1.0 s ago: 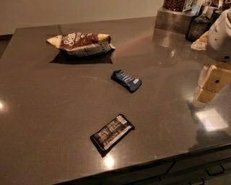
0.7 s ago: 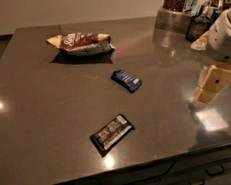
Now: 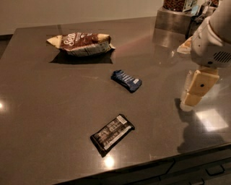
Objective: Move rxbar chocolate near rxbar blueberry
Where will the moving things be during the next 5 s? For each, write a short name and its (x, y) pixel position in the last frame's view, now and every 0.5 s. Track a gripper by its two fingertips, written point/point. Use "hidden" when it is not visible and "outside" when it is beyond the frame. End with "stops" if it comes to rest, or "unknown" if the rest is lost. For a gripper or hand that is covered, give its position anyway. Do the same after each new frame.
black chocolate rxbar: (112, 135) (112, 135) (112, 135) (112, 135) (112, 135) (112, 135) (112, 135) (112, 135) (112, 134) (115, 129) (121, 117)
robot gripper: (178, 51)/(186, 109) (161, 61)/(172, 119) (143, 71)/(158, 129) (127, 79)/(144, 136) (111, 87)/(129, 143) (103, 92)/(121, 150) (101, 96)/(118, 154) (104, 103)/(118, 152) (106, 118)/(114, 144) (110, 117)/(115, 136) (118, 107)/(121, 118)

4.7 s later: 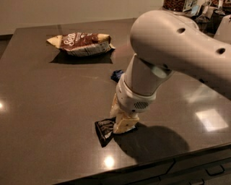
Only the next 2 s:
black chocolate rxbar: (116, 127) (123, 112) (131, 99) (139, 90) (145, 85)
robot gripper: (112, 116)/(116, 132) (120, 103)/(123, 112) (129, 91)/(132, 97) (137, 82)/(139, 88) (143, 77)/(144, 83)

